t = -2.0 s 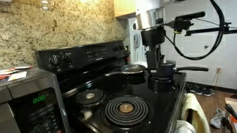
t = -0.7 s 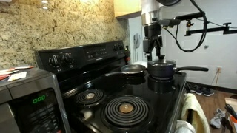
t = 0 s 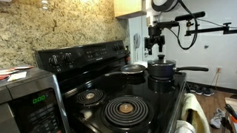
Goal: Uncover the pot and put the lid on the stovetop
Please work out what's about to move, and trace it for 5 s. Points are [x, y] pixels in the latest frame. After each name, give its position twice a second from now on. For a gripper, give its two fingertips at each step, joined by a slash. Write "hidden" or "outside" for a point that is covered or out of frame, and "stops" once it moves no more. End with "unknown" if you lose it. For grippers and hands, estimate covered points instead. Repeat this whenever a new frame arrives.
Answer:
gripper: [160, 52]/[151, 55] [160, 51]/[150, 53] [161, 52]/[151, 54] [163, 53]/[153, 54] [164, 54]/[154, 55] [166, 54]/[155, 55] [168, 55]/[157, 56] [169, 58]/[158, 60] [166, 59]/[159, 60] [164, 60]/[160, 61] [162, 61]/[161, 61]

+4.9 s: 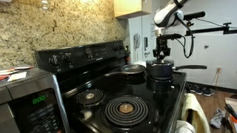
glass lid with black knob: [160, 61] [160, 61] [160, 61] [159, 61] [159, 61] [159, 61] [159, 61] [159, 60] [158, 60] [157, 58] [156, 56]
gripper: [162, 61]/[161, 61] [164, 60]/[160, 60] [165, 59]/[157, 60] [165, 59]/[155, 60] [164, 59]/[154, 60] [163, 57]/[153, 58] [161, 57]/[154, 58] [161, 57]/[155, 58] [162, 55]/[156, 56] [161, 51]/[155, 52] [158, 50]/[152, 51]

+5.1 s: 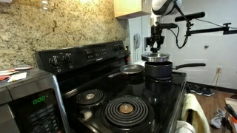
glass lid with black knob: [156, 56] [150, 60] [138, 63] [133, 68] [131, 71] [129, 77] [125, 82] [121, 94] [127, 104] [130, 107] [130, 107]
gripper: [158, 50]/[152, 51] [153, 55]/[147, 55] [141, 56]/[136, 57] [133, 62]/[130, 62] [133, 63]/[130, 64] [130, 70]/[128, 71] [126, 73]/[125, 75] [120, 81]/[119, 85] [126, 90]/[126, 95] [129, 92]/[129, 97] [128, 92]/[128, 98]

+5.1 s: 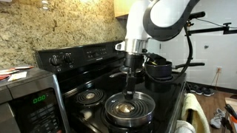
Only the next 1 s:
gripper: [128, 93]/[128, 99] [129, 95]/[129, 102] [132, 95]/[132, 104]

